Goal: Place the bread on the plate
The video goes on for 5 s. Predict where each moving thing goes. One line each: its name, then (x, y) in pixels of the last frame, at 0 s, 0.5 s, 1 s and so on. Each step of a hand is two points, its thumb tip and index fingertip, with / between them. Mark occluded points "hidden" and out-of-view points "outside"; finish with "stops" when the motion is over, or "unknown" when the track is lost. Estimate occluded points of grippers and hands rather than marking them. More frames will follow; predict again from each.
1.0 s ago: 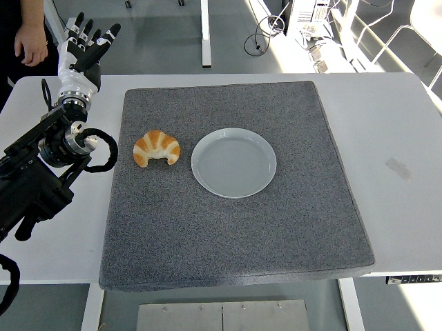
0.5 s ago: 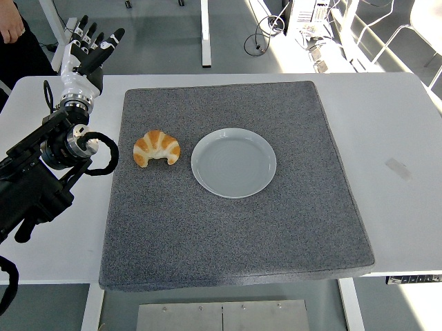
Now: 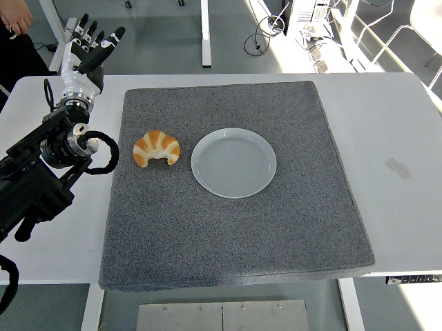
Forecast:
croissant: (157, 148) (157, 148) (157, 148) (157, 148) (157, 148) (157, 148) (157, 148) (157, 148) (157, 148) (158, 150) (159, 137)
black and white robot hand: (123, 28)/(87, 14) (128, 27)/(94, 11) (131, 32)/(97, 14) (137, 39)/(105, 5) (157, 74)/(144, 20) (157, 119)/(159, 66) (153, 149)/(164, 100) (151, 157)/(164, 111) (153, 162)/(167, 122) (156, 161)/(168, 134) (159, 142)/(169, 123)
human hand: (8, 29)/(18, 34) (7, 32)/(15, 32) (5, 32)/(12, 32) stops

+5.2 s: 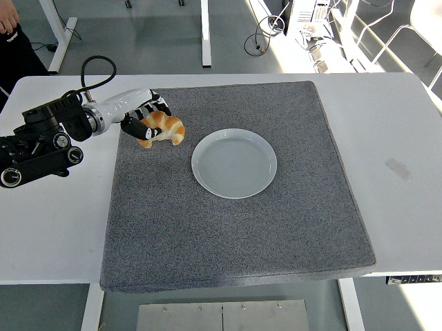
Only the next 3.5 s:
croissant: (160, 128) (182, 115) (220, 130) (226, 146) (230, 155) stops
black and white robot hand: (160, 131)/(170, 114) (182, 118)/(192, 101) (220, 132)/(231, 116) (226, 150)/(237, 135) (230, 161)/(244, 137) (235, 136)/(244, 89) (214, 84)/(201, 35) (164, 31)/(130, 4)

